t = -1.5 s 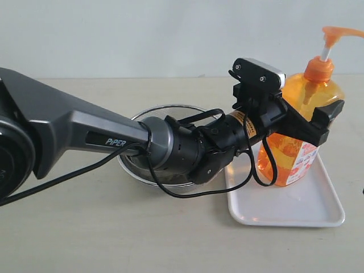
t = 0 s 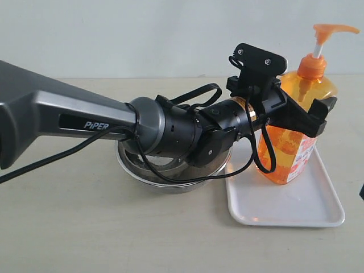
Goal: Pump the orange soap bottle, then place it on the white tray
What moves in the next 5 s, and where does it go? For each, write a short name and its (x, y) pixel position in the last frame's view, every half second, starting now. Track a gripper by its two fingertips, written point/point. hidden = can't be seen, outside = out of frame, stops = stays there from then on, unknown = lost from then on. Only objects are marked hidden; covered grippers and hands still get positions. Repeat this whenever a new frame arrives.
robot's left gripper: (278, 78)/(330, 103) (281, 72)/(333, 99) (279, 59)/(335, 80) (275, 45)/(333, 72) (257, 28)/(319, 58) (187, 43)/(252, 84) (99, 89)/(156, 140) (56, 71)/(111, 128) outside/(21, 94) outside outside
robot's right gripper: (363, 187)/(363, 187) (363, 187)/(363, 187) (363, 187)/(363, 187) (363, 187)/(363, 187) (361, 188)/(361, 188) (360, 188)/(360, 188) (360, 188)/(360, 188) (360, 188)/(360, 188) (360, 188)/(360, 188) (357, 190)/(357, 190) (357, 190)/(357, 190)

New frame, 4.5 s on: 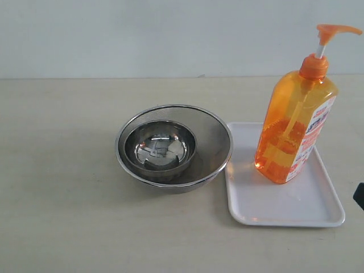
robot's right gripper: (357, 190)/(357, 190) (357, 190)/(357, 190) (356, 190)/(356, 190) (356, 190)/(356, 190) (354, 191)/(354, 191) (349, 194)/(349, 194) (349, 195)/(349, 195) (349, 195)/(349, 195) (361, 184)/(361, 184) (363, 177)/(363, 177) (361, 140)/outside

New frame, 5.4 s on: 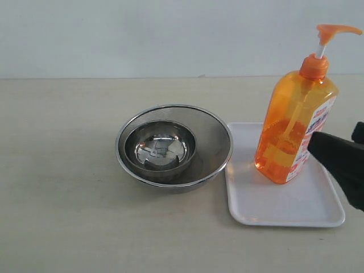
orange soap pump bottle: (299, 117) (299, 117) (292, 113) (292, 113) (286, 114) (286, 114) (284, 113) (282, 112) (275, 110) (272, 109) (267, 109)
robot's right gripper: (313, 141)/(353, 129) (274, 125)/(311, 121) (278, 103)/(315, 102) (277, 114)/(314, 109) (278, 126)/(296, 123) (321, 127)/(324, 126) (325, 126)/(325, 126) (316, 107)/(316, 107) (307, 92)/(307, 92) (309, 85)/(310, 85) (296, 79)/(296, 79)

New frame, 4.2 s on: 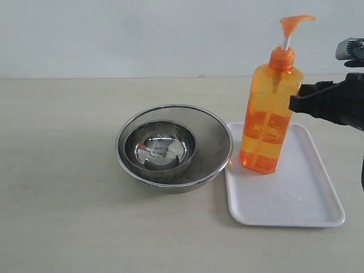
orange soap pump bottle: (272, 109) (272, 109) (264, 108) stops
robot's right gripper: (299, 89)/(315, 88) (304, 84)/(305, 84) (288, 75)/(288, 75) (292, 76)/(304, 75) (307, 93)/(332, 91) (266, 149)/(289, 141) (251, 146)/(303, 134) (258, 128)/(313, 115) (239, 116)/(292, 102) (239, 115)/(291, 102) (234, 111)/(284, 100)

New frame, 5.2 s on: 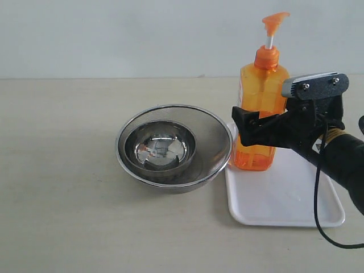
orange soap pump bottle: (262, 108) (263, 108) (263, 107) (266, 109) (271, 115) (280, 117) (296, 118) (297, 117) (288, 119) stops
robot's right gripper: (235, 112)/(284, 101) (231, 107)/(279, 99) (239, 100)/(273, 94) (244, 103)/(277, 97) (251, 109)/(285, 101) (260, 109)/(295, 102) (277, 108)/(314, 103) (278, 109)/(314, 105) (268, 113)/(304, 106) (257, 116)/(313, 108) (262, 93)/(321, 88)

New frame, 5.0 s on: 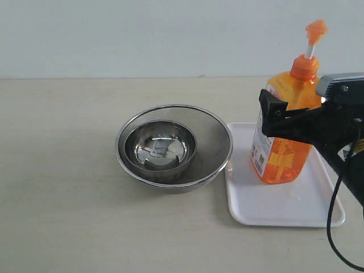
robot's right gripper: (262, 93)/(321, 88) (275, 62)/(340, 58) (287, 61)/(355, 57) (333, 86)/(335, 86) (340, 130)/(340, 130) (338, 142)/(338, 142) (338, 154)/(338, 154) outside outside outside outside

